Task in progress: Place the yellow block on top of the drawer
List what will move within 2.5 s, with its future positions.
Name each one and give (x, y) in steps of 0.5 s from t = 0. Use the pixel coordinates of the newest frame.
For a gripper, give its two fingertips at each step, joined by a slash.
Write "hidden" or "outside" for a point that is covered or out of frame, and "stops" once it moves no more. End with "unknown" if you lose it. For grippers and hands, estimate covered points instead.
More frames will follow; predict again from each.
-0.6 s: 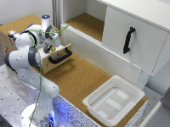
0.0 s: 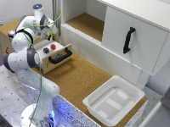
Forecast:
yellow block: (49, 35) (48, 31) hidden hidden hidden hidden
gripper: (50, 33)/(47, 32) (44, 27)/(40, 26) (42, 27)/(38, 27) (42, 28)/(39, 29) (44, 24)/(36, 25) (46, 27)/(37, 27)

